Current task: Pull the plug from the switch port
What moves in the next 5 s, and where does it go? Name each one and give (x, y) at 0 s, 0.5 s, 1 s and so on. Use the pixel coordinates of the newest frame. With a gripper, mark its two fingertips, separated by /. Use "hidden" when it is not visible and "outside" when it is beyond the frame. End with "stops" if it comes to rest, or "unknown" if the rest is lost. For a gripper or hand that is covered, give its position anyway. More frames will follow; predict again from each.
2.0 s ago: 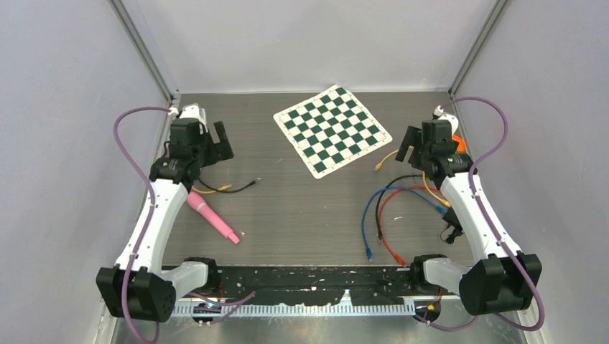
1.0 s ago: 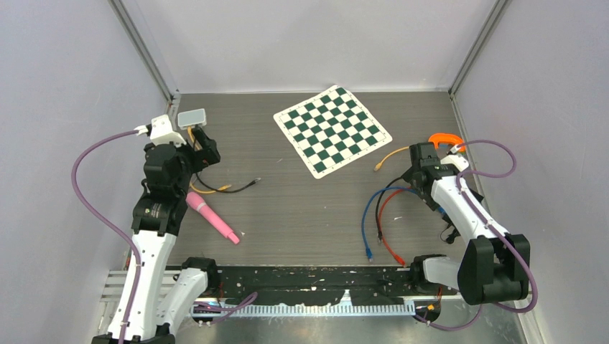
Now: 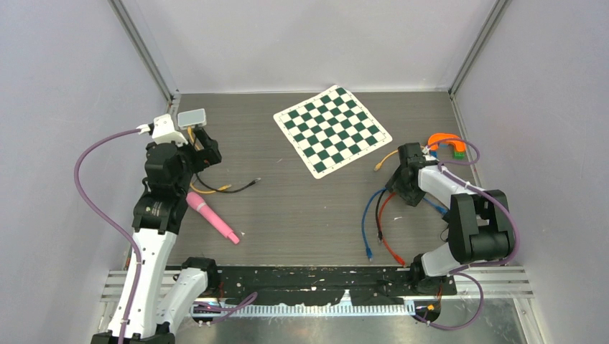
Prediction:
black network switch: (462, 203) (457, 202) (447, 203) (446, 203) (446, 204) (445, 205) (445, 206) (444, 207) (443, 207) (443, 207) (433, 205)
yellow ethernet cable: (419, 165) (418, 165) (411, 165) (410, 166) (409, 166) (408, 166) (408, 166) (407, 166) (406, 166) (404, 166) (387, 167)
blue ethernet cable: (389, 208) (385, 208) (372, 209) (371, 209) (371, 209) (370, 209) (369, 208) (369, 208) (368, 208) (368, 208) (362, 210)
red ethernet cable: (398, 214) (391, 214) (376, 213) (377, 214) (378, 214) (379, 215) (380, 216) (381, 216) (382, 217) (382, 217) (376, 218)
black ethernet cable: (397, 193) (388, 192) (373, 192) (374, 191) (374, 191) (375, 190) (376, 190) (376, 189) (377, 189) (377, 189) (371, 193)
green and white checkerboard mat: (332, 131) (332, 131) (332, 131) (330, 129) (328, 128) (326, 126) (325, 125) stops
robot's left gripper: (184, 150)/(215, 140) (186, 150)/(216, 141) (188, 150)/(218, 141) (193, 150)/(223, 143) (188, 156)/(219, 149) (185, 159)/(217, 153) (186, 161)/(218, 155) (212, 152)/(240, 148) (291, 176)/(315, 187) (286, 176)/(311, 187) (278, 179)/(304, 190)
robot's right gripper: (392, 192)/(407, 203) (373, 199)/(379, 200) (349, 210)/(357, 210) (345, 177)/(363, 175) (332, 165)/(346, 164) (301, 156)/(314, 154) (276, 140)/(293, 137) (367, 119)/(389, 125) (415, 160)/(435, 174) (398, 160)/(416, 167) (381, 168)/(384, 168)

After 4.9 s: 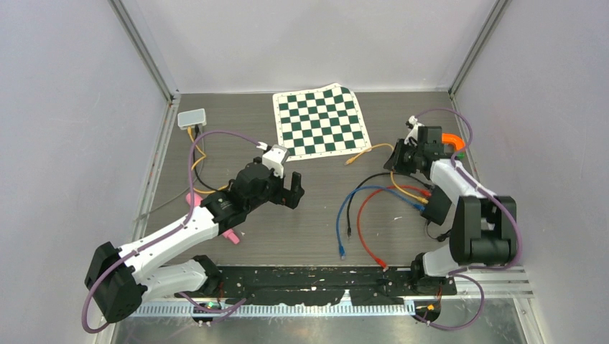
black network switch: (437, 205) (401, 202) (393, 201) (393, 201) (393, 201) (393, 201) (393, 201) (393, 201) (391, 201) (385, 199) (368, 192)
yellow ethernet cable: (391, 165) (350, 187) (337, 199) (335, 199) (334, 198) (336, 200) (336, 216) (338, 225) (334, 222) (326, 218) (314, 221)
blue ethernet cable: (365, 207) (336, 237) (329, 243) (329, 243) (329, 243) (329, 243) (329, 244) (328, 246) (323, 246) (318, 245) (311, 246)
red ethernet cable: (379, 216) (356, 238) (351, 243) (351, 243) (351, 243) (351, 243) (351, 243) (351, 243) (350, 243) (348, 243) (342, 243)
black ethernet cable: (374, 189) (340, 225) (333, 233) (333, 233) (333, 233) (333, 233) (335, 234) (336, 235) (335, 234) (332, 234) (326, 237)
black power adapter with cord: (444, 236) (441, 235) (441, 235) (441, 235) (441, 235) (441, 235) (441, 235) (441, 235) (440, 235) (436, 234) (428, 229)
robot's left gripper: (278, 179)/(304, 190) (276, 180)/(302, 191) (275, 182)/(300, 194) (293, 193)/(314, 208) (303, 187)/(319, 197) (312, 199)/(314, 200) (318, 213)/(319, 213) (320, 242)/(326, 246) (304, 238)/(320, 248) (284, 222)/(305, 236) (259, 208)/(284, 217)
robot's right gripper: (384, 167)/(387, 167) (353, 187)/(355, 186) (333, 211)/(340, 207) (347, 202)/(362, 196) (369, 201)/(390, 201) (374, 200)/(395, 203) (387, 198)/(410, 208) (394, 197)/(414, 210) (391, 195)/(412, 206) (370, 188)/(390, 192) (351, 170)/(374, 169)

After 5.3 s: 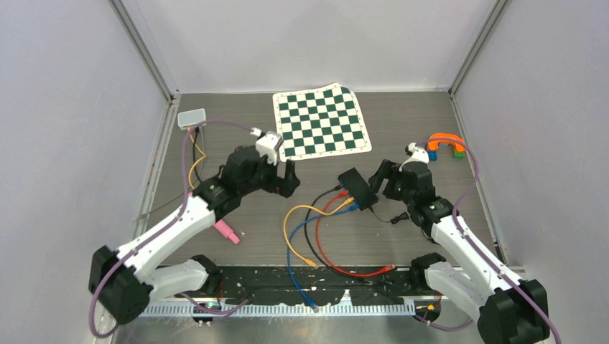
black network switch: (358, 188) (358, 188) (357, 188) (355, 187) (349, 187) (341, 190) stops
yellow ethernet cable: (306, 222) (306, 222) (306, 222) (306, 222) (315, 231) (327, 245) stops
blue ethernet cable: (307, 246) (307, 246) (307, 246) (307, 246) (316, 255) (328, 268) stops
red ethernet cable: (339, 242) (339, 242) (339, 242) (339, 242) (354, 245) (374, 250) stops
black ethernet cable: (322, 239) (322, 239) (322, 239) (322, 239) (330, 246) (341, 257) stops
robot's left gripper: (274, 171)/(299, 181) (323, 159)/(341, 168) (344, 165)/(360, 170) (343, 173)/(357, 176) (334, 179)/(346, 181) (321, 190)/(335, 192) (313, 187)/(329, 192) (302, 223)/(316, 232) (285, 223)/(302, 231) (282, 226)/(300, 233) (279, 224)/(297, 231)
robot's right gripper: (370, 180)/(391, 185) (367, 198)/(381, 203) (362, 196)/(375, 202) (361, 196)/(372, 201) (361, 192)/(371, 196) (353, 182)/(362, 186) (363, 170)/(378, 173) (366, 199)/(377, 202) (358, 223)/(366, 224) (340, 251)/(348, 250) (322, 254)/(329, 253)

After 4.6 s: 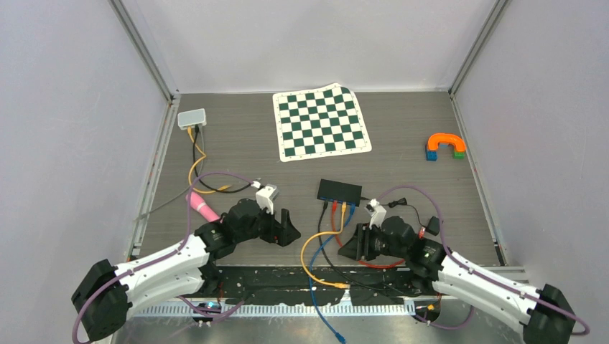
robot's left gripper: (282, 226)/(300, 233) (278, 224)/(297, 231) (275, 224)/(294, 231) (274, 224)/(293, 232) (273, 227)/(293, 234) (273, 227)/(293, 234) (272, 227)/(292, 235) (271, 228)/(291, 235) (273, 230)/(293, 238) (272, 228)/(292, 236) (269, 227)/(290, 235)
robot's right gripper: (339, 252)/(346, 251) (321, 253)/(328, 253) (313, 251)/(320, 251) (322, 247)/(322, 247) (320, 250)/(327, 250) (313, 250)/(321, 250) (311, 247)/(315, 248) (319, 244)/(319, 244) (327, 246)/(337, 245) (308, 250)/(317, 250) (308, 249)/(315, 250)

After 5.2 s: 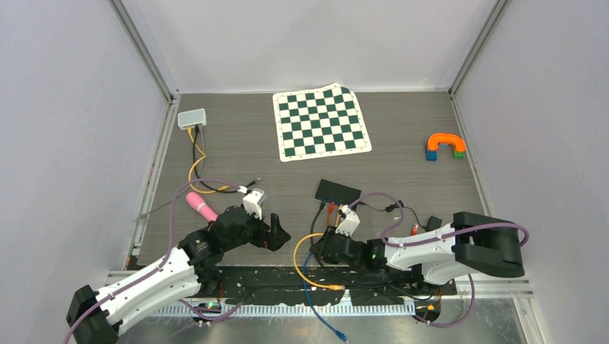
blue ethernet cable: (324, 272) (335, 271) (356, 272) (357, 272) (357, 272) (357, 272) (357, 272) (357, 272) (355, 272) (369, 283) (369, 283)
robot's left gripper: (269, 227)/(290, 235) (269, 229)/(290, 237) (277, 233)/(296, 242) (287, 228)/(305, 237) (306, 244)/(318, 252) (310, 257)/(322, 264) (285, 205)/(307, 214) (308, 177)/(329, 180) (317, 191)/(331, 191) (311, 211)/(327, 213) (287, 194)/(310, 202)
robot's right gripper: (312, 248)/(315, 249) (323, 244)/(323, 244) (338, 248)/(339, 248) (349, 231)/(362, 230) (366, 203)/(379, 205) (359, 195)/(372, 200) (360, 181)/(373, 186) (351, 181)/(362, 185) (347, 189)/(358, 192) (343, 195)/(356, 196) (369, 162)/(391, 166)

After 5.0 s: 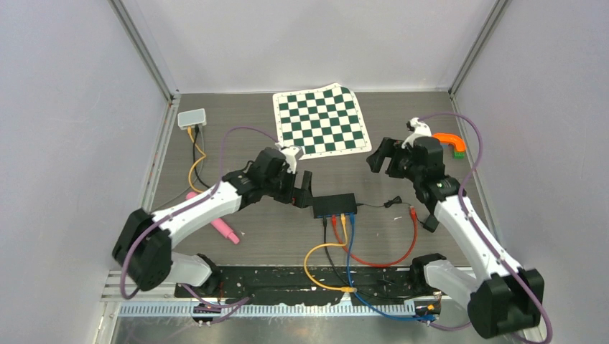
robot's left gripper: (290, 194)/(314, 202) (269, 193)/(293, 201) (285, 183)/(307, 197) (312, 182)/(321, 207) (307, 193)/(312, 218) (315, 194)/(320, 218) (315, 200)/(319, 218) (309, 199)/(317, 223) (297, 184)/(312, 208) (280, 167)/(304, 184) (294, 177)/(310, 197)
robot's right gripper: (368, 160)/(391, 163) (365, 194)/(380, 205) (362, 193)/(375, 207) (360, 196)/(373, 211) (358, 197)/(372, 212) (357, 196)/(371, 211) (357, 198)/(368, 211) (363, 198)/(370, 209) (376, 183)/(393, 197) (384, 184)/(401, 199) (382, 188)/(396, 206)

